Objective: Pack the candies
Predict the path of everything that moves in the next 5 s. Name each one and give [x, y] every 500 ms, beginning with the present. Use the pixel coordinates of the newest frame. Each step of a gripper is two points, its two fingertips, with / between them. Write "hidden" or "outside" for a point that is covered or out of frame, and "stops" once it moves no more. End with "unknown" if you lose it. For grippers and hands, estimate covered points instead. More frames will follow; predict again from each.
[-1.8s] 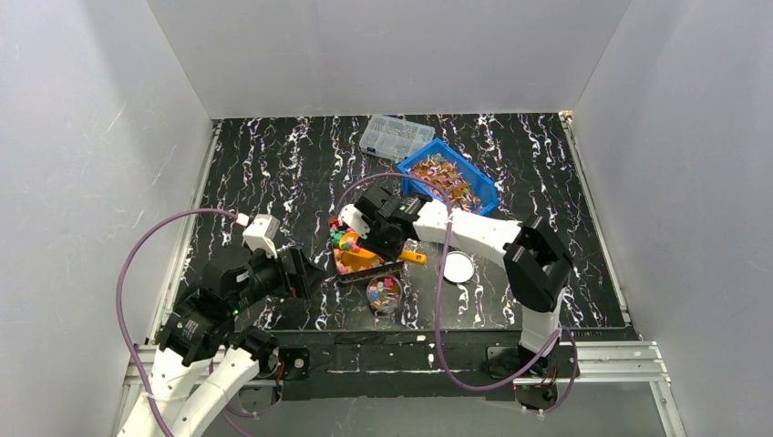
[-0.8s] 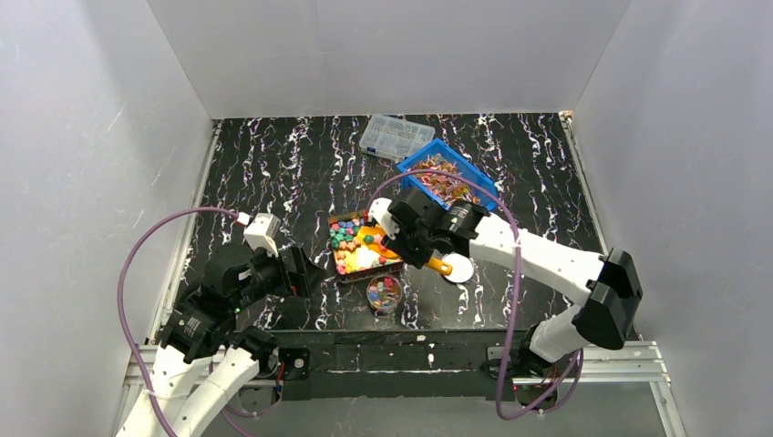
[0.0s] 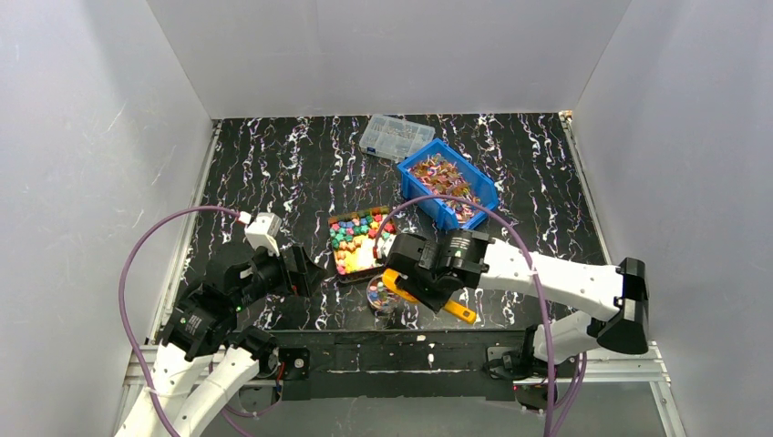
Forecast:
orange plastic scoop: [428, 297] [424, 299] [418, 302] [412, 304] [414, 307] [425, 305] [454, 292] [485, 261] [512, 234] [518, 230] [517, 228]
robot's right gripper: [430, 304]/[436, 295] [428, 308]/[435, 299] [423, 313]/[430, 304] [419, 319]/[427, 310] [420, 320]/[429, 312] [425, 321]/[434, 313] [434, 307]/[444, 300] [455, 279]/[466, 275] [493, 238]/[505, 238] [510, 238]/[520, 240] [513, 237]/[522, 240]

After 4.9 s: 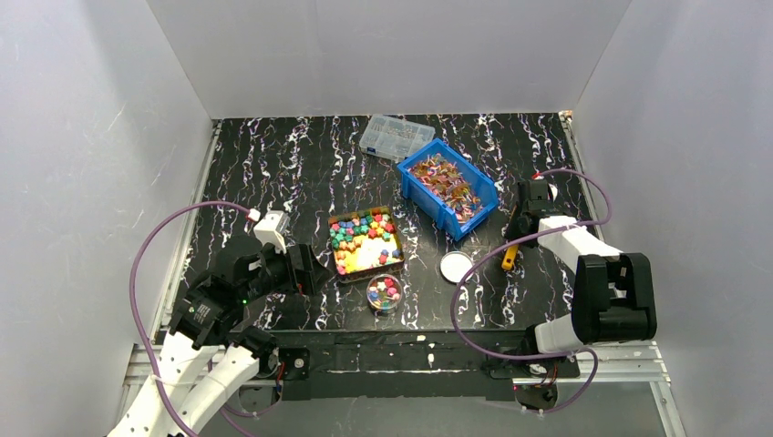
round silver jar lid: [457, 267] [457, 267] [457, 267] [457, 267] [457, 267] [457, 267] [457, 268] [458, 269] [455, 269] [436, 268] [406, 269]
robot's left gripper: [302, 266]/[332, 273] [302, 266]/[332, 273] [302, 266]/[332, 273] [302, 266]/[332, 273] [302, 266]/[332, 273] [302, 266]/[332, 273] [302, 266]/[332, 273] [302, 266]/[332, 273] [302, 266]/[333, 273] [317, 267]/[343, 280] [332, 263]/[347, 291]
robot's right gripper: [512, 236]/[521, 240] [511, 233]/[521, 237] [509, 224]/[530, 232] [493, 218]/[517, 225] [454, 238]/[477, 239] [437, 265]/[455, 261] [438, 268]/[448, 266] [442, 272]/[446, 271] [439, 270]/[439, 270] [422, 262]/[422, 262] [398, 275]/[398, 275]

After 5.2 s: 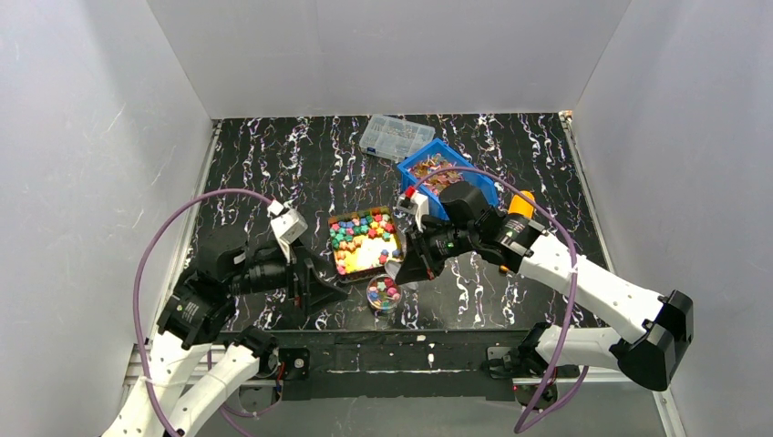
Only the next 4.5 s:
round silver jar lid: [395, 269] [375, 298] [359, 320] [354, 322] [353, 322] [356, 319] [362, 308] [365, 296] stops
robot's left gripper: [334, 264]/[347, 293] [347, 280]/[342, 323] [348, 291]/[337, 331] [344, 309]/[338, 326] [342, 315]/[341, 319] [343, 313]/[342, 316] [346, 299]/[346, 302] [349, 295]/[350, 296] stops
robot's right gripper: [396, 279]/[396, 279] [378, 303]/[378, 303] [371, 328]/[371, 328] [368, 329]/[368, 329] [369, 332]/[368, 331] [377, 322]/[370, 301] [388, 294]/[392, 273] [377, 287]/[383, 270] [374, 284]/[379, 272] [377, 284]/[378, 280]

